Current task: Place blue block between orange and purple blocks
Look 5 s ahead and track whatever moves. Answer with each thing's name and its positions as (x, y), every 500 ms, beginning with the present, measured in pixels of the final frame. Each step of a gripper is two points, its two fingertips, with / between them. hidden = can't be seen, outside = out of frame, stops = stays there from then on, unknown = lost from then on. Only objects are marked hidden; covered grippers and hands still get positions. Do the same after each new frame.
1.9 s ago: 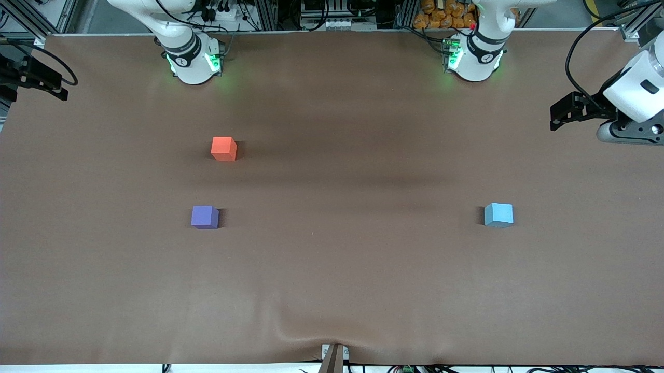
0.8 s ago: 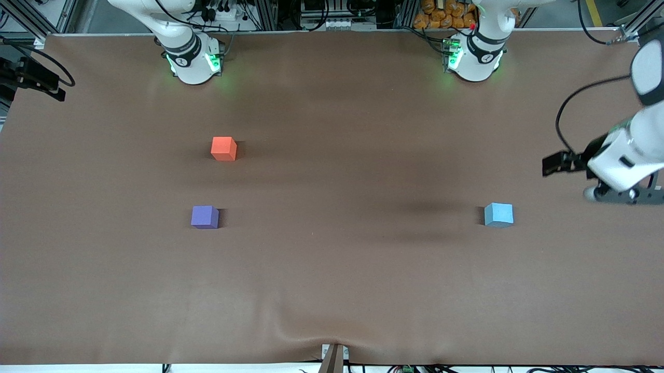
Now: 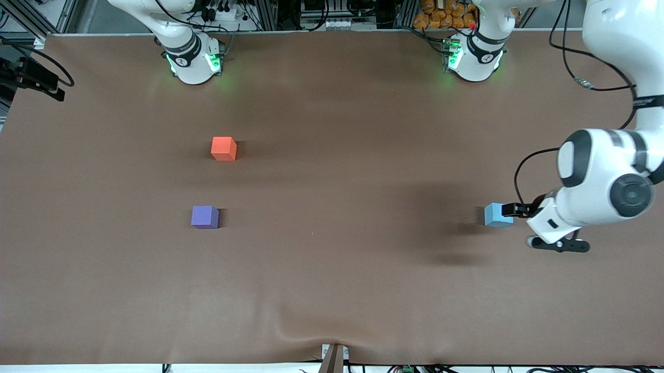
light blue block: (499, 214) (499, 214) (499, 214) (500, 215) (501, 217) (501, 217) (499, 220) hidden (334, 169) (326, 165) hidden
robot's left gripper: (506, 214)/(539, 216) (487, 211)/(516, 214) (487, 214)/(515, 216) (489, 215)/(518, 217) (490, 217)/(518, 220) (494, 216)/(517, 219) (495, 221)/(513, 224) (430, 204)/(448, 207) (341, 173)/(357, 174) (314, 159)/(329, 159) (302, 164)/(329, 163)

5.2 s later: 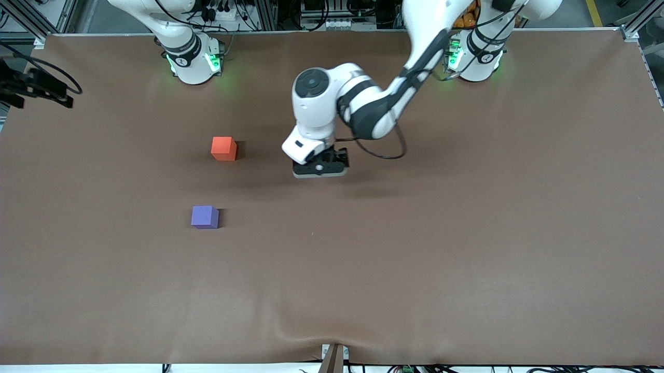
light blue block: hidden (322, 163) (322, 163) (322, 163) (322, 163) (322, 163) (322, 163) (317, 163) (252, 163) (219, 168) (216, 173)
robot's left gripper: (306, 172)/(335, 171) (407, 207)/(443, 201) (540, 188)/(581, 190) (547, 151)/(588, 155) (536, 135)/(579, 141) (544, 131)/(589, 137) (557, 118)/(604, 123) (568, 116)/(616, 124) (560, 117)/(608, 125) (562, 118)/(610, 126) (573, 121)/(621, 127)
robot's right gripper: (25, 104)/(70, 103) (74, 139)/(113, 136) (134, 135)/(168, 127) (238, 149)/(270, 144) (290, 153)/(318, 148) (304, 161)/(330, 156) (305, 164)/(331, 162) (313, 165)/(329, 164) (250, 154)/(268, 155) (206, 168)/(222, 170) (202, 174)/(217, 176)

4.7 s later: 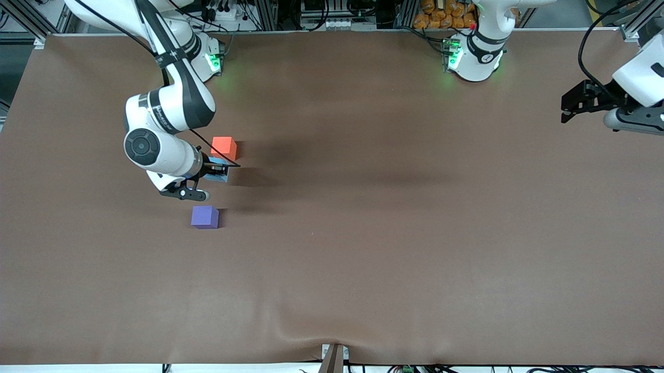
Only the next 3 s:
robot's right gripper: (206, 170)/(222, 172) (200, 180)/(214, 182) (205, 183)/(219, 184) (198, 178)/(222, 180) (158, 178)/(191, 179) (94, 147)/(135, 148) (60, 130)/(103, 126)

